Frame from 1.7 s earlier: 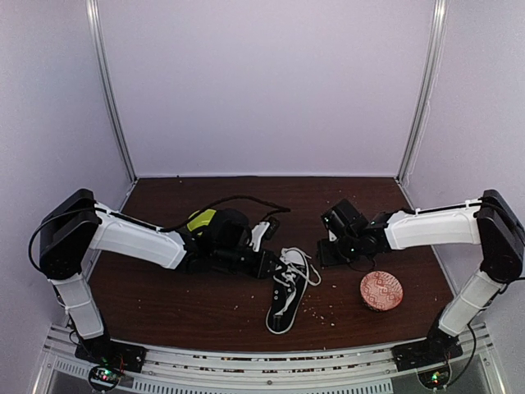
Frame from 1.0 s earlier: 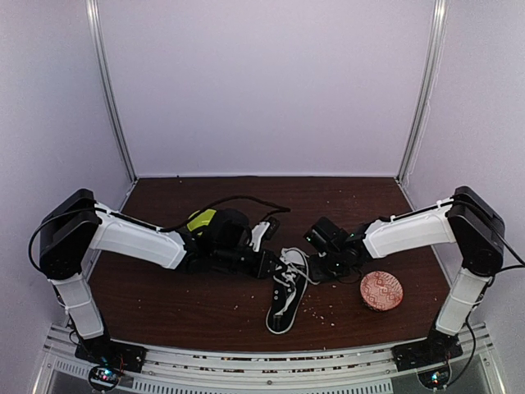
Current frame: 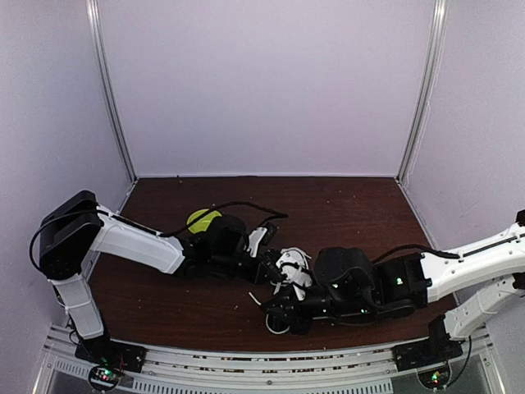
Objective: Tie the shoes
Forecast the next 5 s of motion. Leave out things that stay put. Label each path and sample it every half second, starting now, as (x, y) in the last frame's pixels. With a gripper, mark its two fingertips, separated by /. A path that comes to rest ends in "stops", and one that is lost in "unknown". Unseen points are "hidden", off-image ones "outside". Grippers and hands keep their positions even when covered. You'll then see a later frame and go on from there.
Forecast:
left gripper: (283, 275)/(281, 279) (284, 271)/(281, 276) (284, 268)/(282, 272) (284, 265)/(282, 270) (284, 263)/(281, 270) (285, 261)/(282, 268) (288, 258)/(285, 264) (289, 271)/(284, 279) (280, 273)/(275, 281) (273, 263)/(269, 268) (284, 263)/(281, 269)
right gripper: (261, 306)/(264, 310) (271, 295)/(275, 301) (282, 284)/(286, 291) (281, 275)/(286, 283) (278, 272)/(282, 278) (278, 270)/(283, 276) (280, 268)/(285, 273) (284, 266)/(287, 272) stops

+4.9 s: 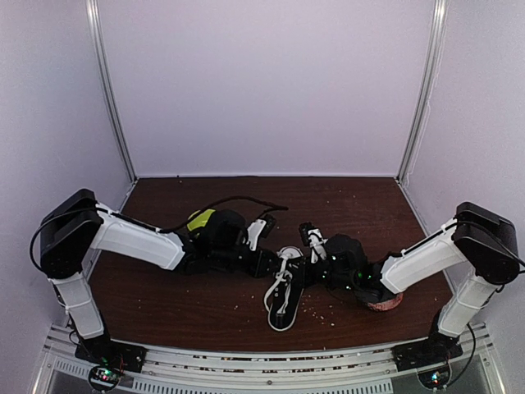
left gripper: (284, 263)/(281, 268) (284, 264)/(281, 269) (284, 266)/(281, 270) (275, 265)/(272, 269) (261, 267)/(257, 273) (251, 268)/(246, 275) (263, 264)/(258, 271) (270, 267)/(264, 273) (271, 266)/(266, 271) (271, 264)/(266, 270) (266, 264)/(262, 268)

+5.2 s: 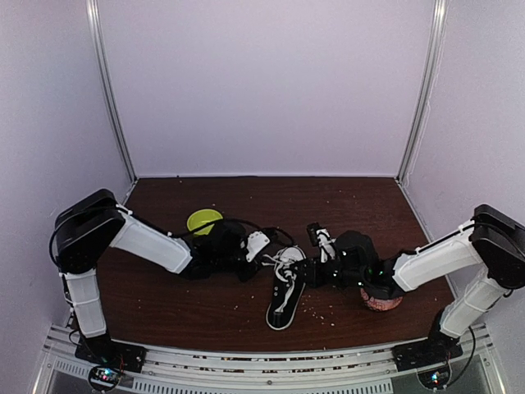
white shoelace: (283, 268) (280, 273) (279, 277) (279, 281) (279, 281) (278, 281) (277, 281) (278, 279) (278, 275) (276, 270) (276, 271)
left gripper: (264, 263)/(261, 268) (255, 286)/(250, 292) (256, 298)/(252, 303) (256, 310)/(253, 313) (256, 310)/(253, 314) (254, 310)/(252, 314) (250, 309)/(248, 313) (246, 307)/(245, 311) (228, 285)/(226, 290) (216, 262)/(213, 269) (234, 249)/(231, 255)
right gripper: (290, 265)/(292, 270) (303, 267)/(307, 272) (284, 273)/(290, 277) (265, 279)/(273, 282) (264, 279)/(273, 281) (261, 278)/(270, 280) (262, 269)/(270, 273) (276, 249)/(281, 254) (308, 267)/(312, 272) (313, 265)/(316, 273) (294, 268)/(298, 275)

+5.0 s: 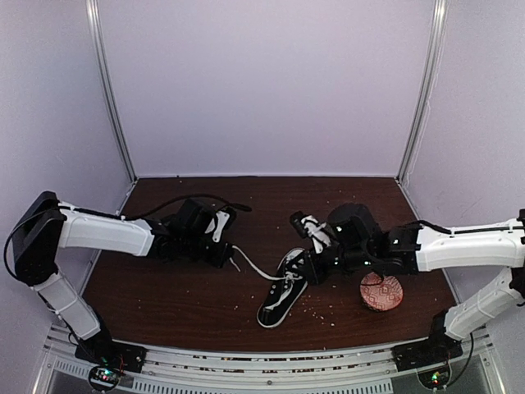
white shoelace: (276, 271) (278, 273) (279, 276) (282, 274) (284, 273) (285, 273) (285, 272) (286, 270) (289, 273) (291, 276) (291, 278)
left gripper: (234, 249)/(231, 254) (249, 240)/(247, 244) (256, 234)/(253, 238) (263, 234)/(261, 239) (271, 260)/(269, 264) (274, 275)/(270, 280) (270, 278)/(265, 284) (243, 262)/(240, 268) (216, 261)/(213, 267) (220, 275)/(217, 281) (237, 284)/(233, 290)
right gripper: (294, 268)/(298, 275) (264, 300)/(269, 307) (276, 263)/(281, 273) (261, 242)/(268, 252) (282, 244)/(286, 249) (289, 244)/(292, 249) (296, 244)/(299, 249) (321, 245)/(324, 252) (355, 257)/(356, 265) (363, 263)/(364, 270) (360, 261)/(362, 268)

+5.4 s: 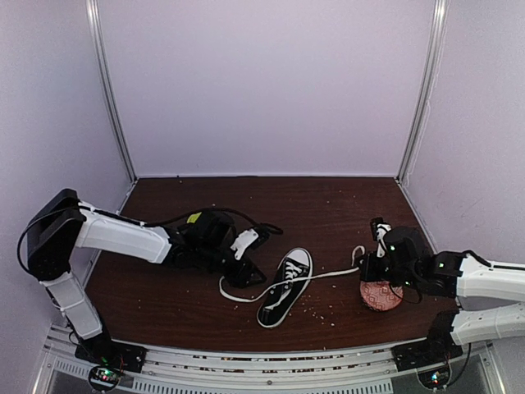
white shoelace: (289, 278) (289, 278) (289, 278) (284, 270) (272, 275) stops
left gripper: (267, 277)/(262, 282) (271, 288)/(265, 294) (272, 285)/(268, 289) (277, 276)/(274, 280) (280, 275)/(277, 279) (288, 263)/(286, 267) (289, 263)/(286, 268) (288, 263)/(286, 267) (279, 260)/(275, 265) (254, 259)/(247, 266) (251, 262)/(245, 269)
right gripper: (358, 260)/(359, 268) (358, 260)/(359, 268) (357, 258)/(359, 265) (312, 223)/(315, 229) (292, 234)/(300, 240) (295, 264)/(300, 272) (280, 275)/(285, 281) (284, 271)/(287, 278) stops

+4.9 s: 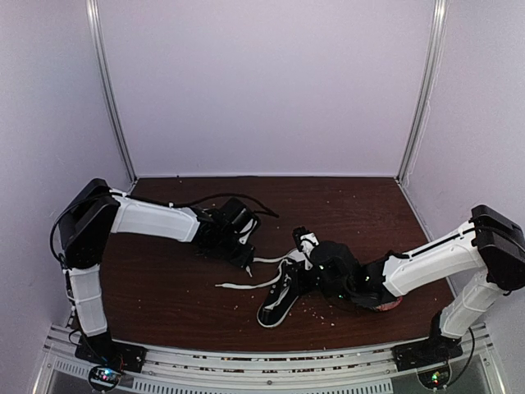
white shoelace: (271, 274) (270, 274) (266, 275) (272, 283) (276, 289) stops
left gripper: (252, 262)/(245, 268) (249, 263)/(243, 272) (235, 265)/(231, 272) (268, 296)/(262, 302) (284, 305)/(277, 311) (287, 270)/(281, 276) (289, 257)/(284, 264) (286, 261)/(281, 268) (284, 260)/(279, 268) (287, 262)/(282, 268) (286, 267)/(281, 274)
right gripper: (285, 268)/(288, 274) (285, 268)/(288, 274) (284, 267)/(287, 273) (284, 267)/(287, 273) (283, 266)/(287, 273) (282, 267)/(285, 273) (281, 268)/(285, 273) (281, 269)/(284, 275) (277, 282)/(281, 290) (273, 298)/(276, 308) (275, 299)/(277, 307)

